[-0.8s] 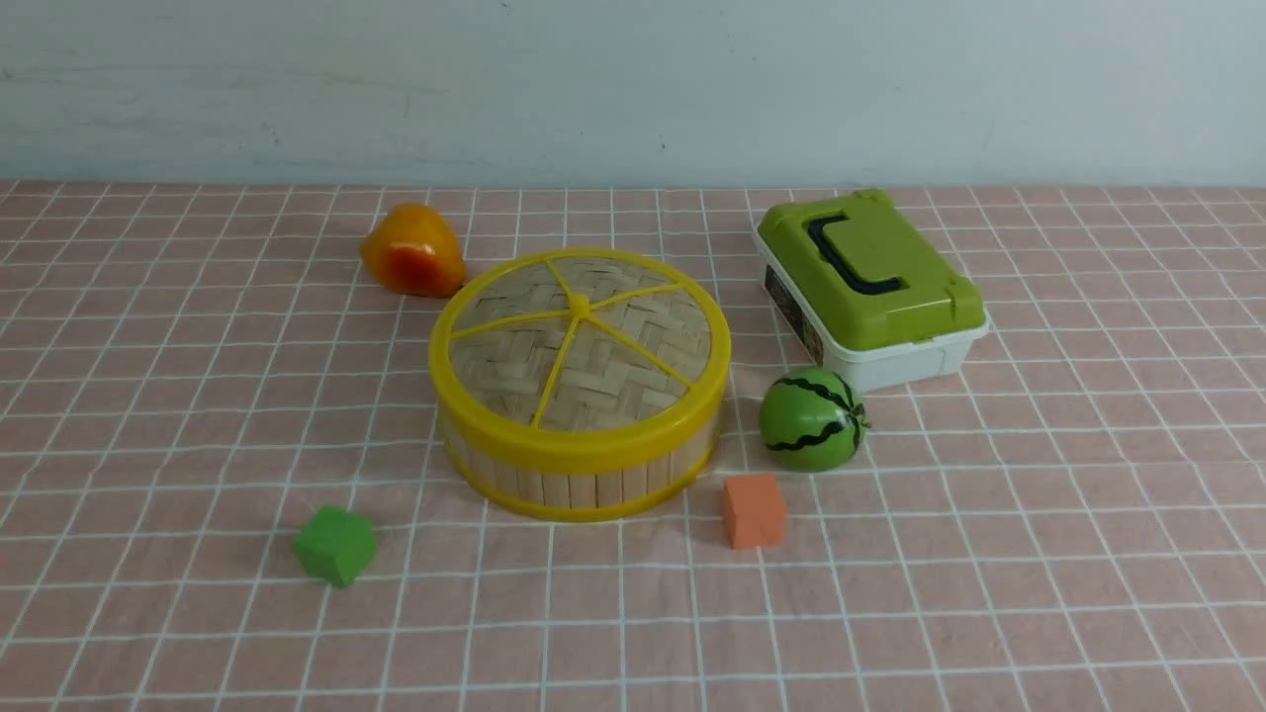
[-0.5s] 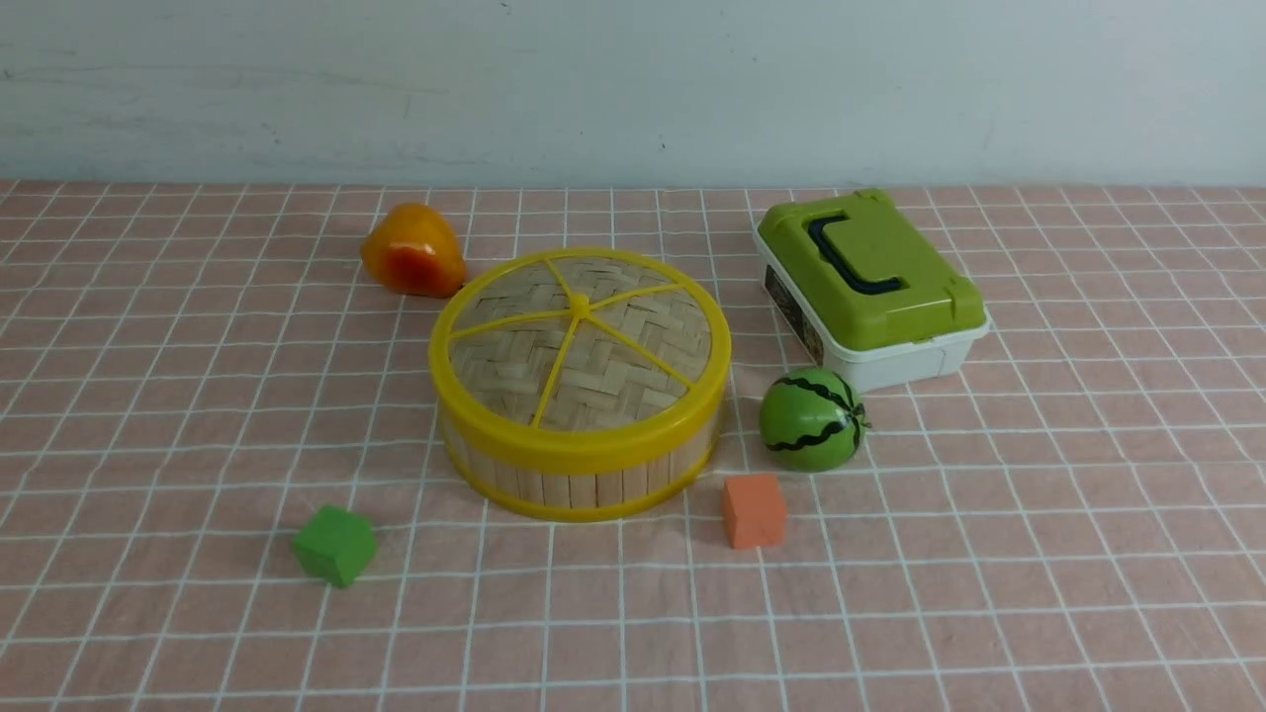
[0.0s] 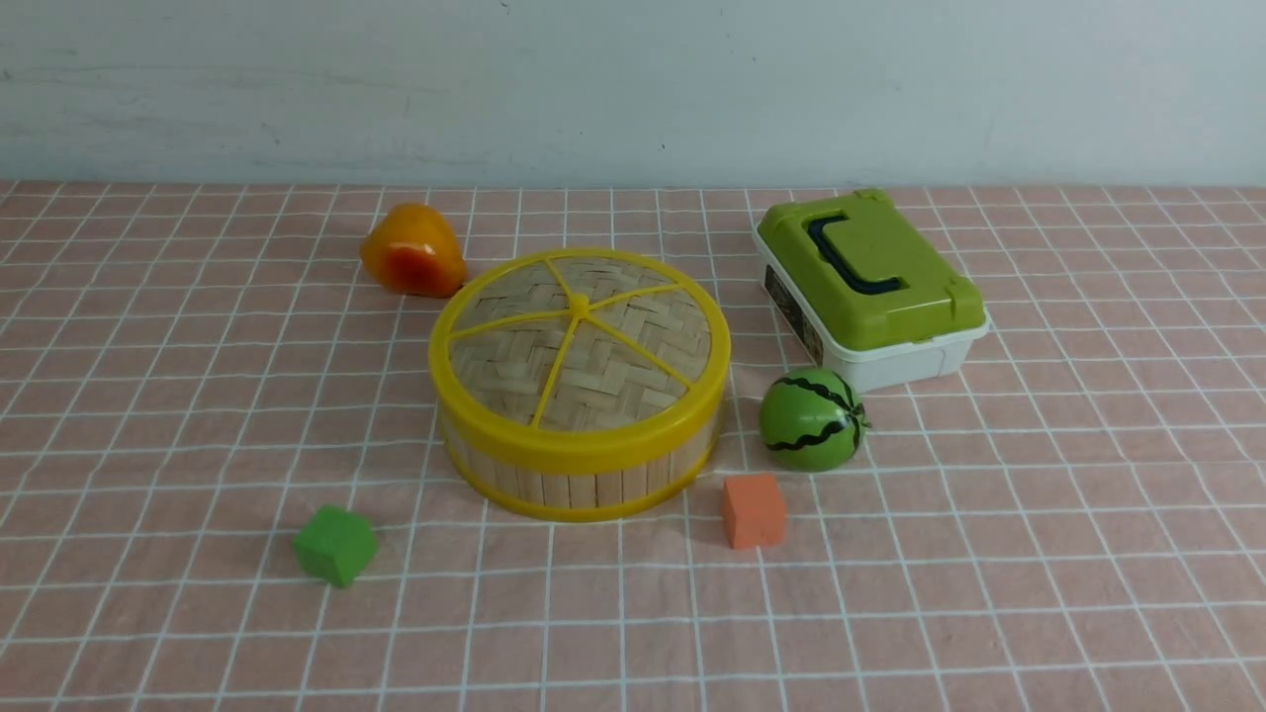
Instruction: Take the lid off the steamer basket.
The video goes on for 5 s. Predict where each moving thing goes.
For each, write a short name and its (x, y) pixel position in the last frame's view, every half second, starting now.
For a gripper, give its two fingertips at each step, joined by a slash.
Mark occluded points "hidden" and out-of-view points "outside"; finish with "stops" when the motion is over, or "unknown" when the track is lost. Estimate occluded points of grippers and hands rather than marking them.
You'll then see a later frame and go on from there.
yellow-rimmed woven steamer lid: (580, 354) (580, 354) (580, 354) (580, 354) (580, 354) (580, 354) (580, 354) (580, 354) (580, 354) (523, 237) (252, 298)
robot's left gripper: outside outside outside outside outside (320, 338)/(324, 337) (515, 278)/(548, 284) (553, 298)/(608, 311) (577, 312)/(592, 315) (543, 212)/(560, 216) (192, 201)/(212, 202)

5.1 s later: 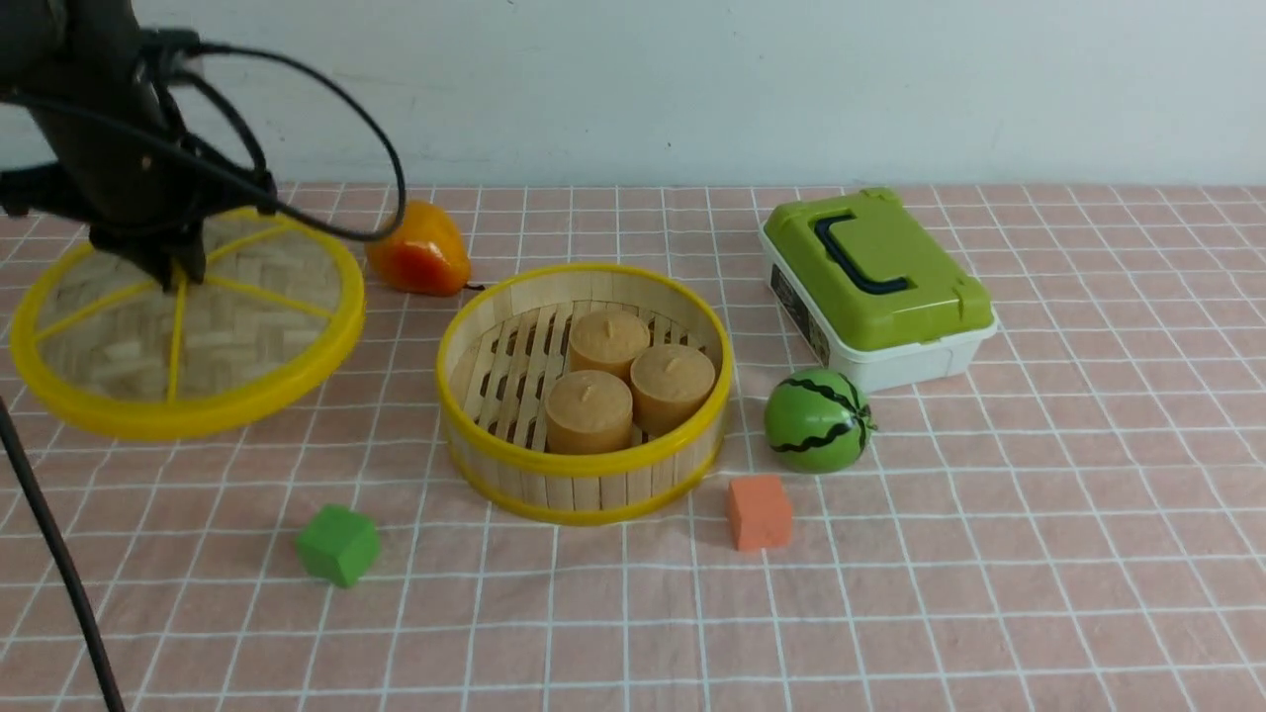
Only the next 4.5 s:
yellow-rimmed woven steamer lid: (188, 320) (281, 401) stops
robot's left gripper: (178, 267)/(197, 267) (261, 356)/(289, 354) outside outside outside outside outside stops

